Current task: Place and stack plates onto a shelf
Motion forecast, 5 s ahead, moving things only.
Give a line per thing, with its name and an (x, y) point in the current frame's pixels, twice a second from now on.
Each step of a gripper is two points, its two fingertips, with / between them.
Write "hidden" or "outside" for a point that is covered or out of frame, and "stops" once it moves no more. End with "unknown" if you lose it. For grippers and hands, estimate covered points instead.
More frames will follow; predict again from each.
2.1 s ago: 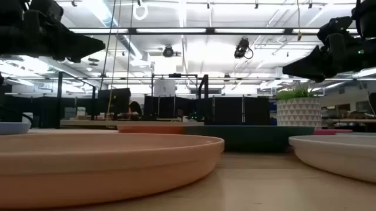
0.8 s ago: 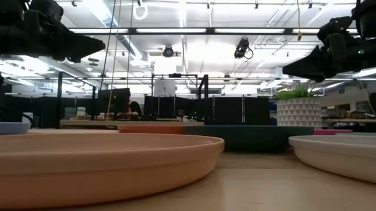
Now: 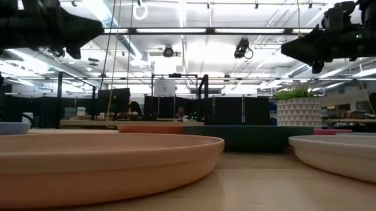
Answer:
pink plate: (309, 137) (309, 137) (309, 137) (309, 137) (309, 137) (308, 137) (306, 137) (305, 134) (283, 114) (230, 91) (174, 93)
robot's left gripper: (104, 29)/(101, 24) (112, 34)/(108, 29) (125, 60)/(122, 57) (132, 55)/(130, 52) (137, 61)/(134, 60) (138, 61)/(136, 60) (138, 60)/(136, 59) (138, 60)/(136, 59) (139, 59)/(137, 58) (132, 35)/(129, 32) outside
robot's right gripper: (280, 48)/(280, 52) (268, 70)/(268, 71) (246, 49)/(246, 51) (246, 67)/(246, 68) (264, 105)/(264, 105) (295, 134)/(291, 131) (301, 123)/(297, 123) (317, 146)/(311, 144) (298, 110)/(298, 109) (238, 46)/(238, 46) (188, 83)/(187, 83)

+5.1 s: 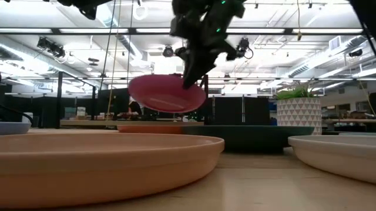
pink plate: (167, 93) (170, 106) (171, 111) (173, 116) stops
orange plate: (160, 132) (160, 132) (160, 132) (160, 132) (160, 132) (160, 132) (159, 130) (157, 127) (159, 115) (164, 97) (168, 93)
dark green plate: (247, 138) (247, 138) (247, 138) (247, 138) (247, 138) (247, 138) (248, 138) (249, 138) (251, 138) (254, 139) (256, 139)
cream plate: (355, 156) (355, 156) (355, 156) (355, 156) (355, 156) (355, 156) (356, 156) (357, 156) (360, 156) (364, 156) (366, 156)
robot's left gripper: outside (113, 3)/outside (113, 3)/outside (114, 38)/(109, 34) (118, 73)/(113, 72) (138, 95)/(135, 96) (152, 122)/(146, 128) (145, 134)/(144, 134) (147, 101)/(146, 101) (157, 45)/(156, 44) (167, 88)/(167, 88)
robot's right gripper: (184, 87)/(184, 87) (180, 104)/(179, 104) (182, 108)/(181, 108) (192, 88)/(190, 88) (197, 77)/(194, 79) (226, 87)/(223, 87) (234, 84)/(231, 84) (231, 84)/(228, 84) (234, 86)/(232, 86) (240, 85)/(237, 85) (240, 83)/(237, 83)

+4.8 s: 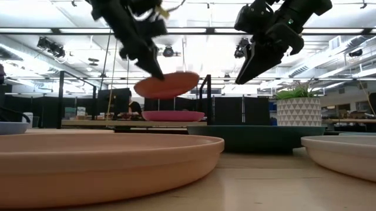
orange plate: (167, 86) (172, 108) (171, 113) stops
dark green plate: (256, 139) (256, 139) (256, 139) (256, 139) (253, 139) (220, 112) (177, 78) (169, 92) (172, 102) (172, 105) (173, 108)
robot's left gripper: (163, 80)/(163, 80) (168, 104)/(168, 105) (157, 89)/(152, 85) (180, 111)/(167, 117) (195, 131)/(180, 140) (172, 117)/(171, 118) (138, 81)/(138, 82) (150, 88)/(150, 88) (161, 98)/(158, 101) (153, 77)/(143, 73) (91, 76)/(78, 62)
robot's right gripper: (240, 83)/(238, 83) (240, 82)/(238, 83) (240, 82)/(238, 82) (238, 79)/(236, 79) (238, 79)/(236, 80) (239, 80)/(237, 81) (238, 80)/(236, 80) (244, 83)/(242, 83) (248, 84)/(246, 84) (247, 85)/(245, 85) (249, 90)/(246, 90)

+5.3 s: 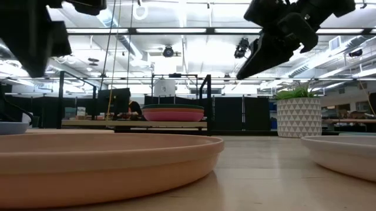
salmon plate: (95, 168) (95, 168) (95, 168) (95, 168) (73, 158) (92, 81) (106, 67) (107, 76) (108, 84) (109, 93) (108, 105)
robot's left gripper: (42, 79)/(31, 61) (7, 117)/outside outside outside outside (35, 72)/(33, 72) (82, 63)/(81, 63) (101, 79)/(101, 79) (108, 87)/(108, 87) (108, 89)/(108, 89) (107, 104)/(107, 104)
robot's right gripper: (241, 78)/(239, 78) (231, 73)/(229, 74) (225, 63)/(223, 64) (225, 62)/(223, 63) (226, 62)/(224, 63) (226, 62)/(224, 63) (225, 60)/(223, 61) (229, 52)/(226, 54) (249, 64)/(244, 65) (255, 64)/(250, 64) (254, 61)/(249, 61)

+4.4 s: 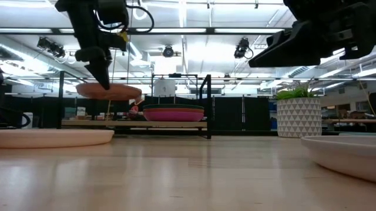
salmon plate: (109, 91) (108, 103) (108, 115) stops
pale peach plate: (51, 138) (51, 138) (51, 138) (51, 138) (51, 138) (51, 138) (51, 138) (52, 138) (85, 120) (108, 91) (108, 92)
robot's left gripper: (108, 89)/(107, 89) (107, 104)/(107, 104) (110, 109)/(110, 109) (128, 81)/(128, 78) (109, 96)/(111, 94) (94, 128)/(102, 126) (94, 138)/(100, 138) (96, 138)/(98, 138) (112, 109)/(112, 108) (101, 79)/(100, 79) (97, 94)/(97, 94)

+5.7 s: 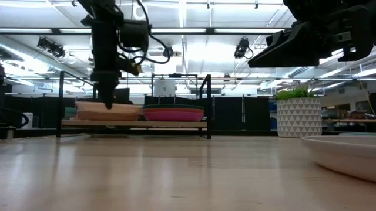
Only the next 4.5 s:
robot's left gripper: (108, 109)/(108, 109) (109, 111)/(109, 111) (111, 104)/(112, 105) (119, 95)/(118, 93) (125, 83)/(119, 81) (131, 77)/(121, 76) (122, 78)/(111, 77) (121, 78)/(110, 77) stops
robot's right gripper: (255, 64)/(250, 65) (255, 65)/(250, 65) (255, 65)/(250, 65) (255, 73)/(251, 73) (305, 96)/(302, 97) (352, 109)/(342, 109) (353, 126)/(343, 126) (359, 139)/(346, 138) (356, 142)/(349, 142) (356, 141)/(353, 141)

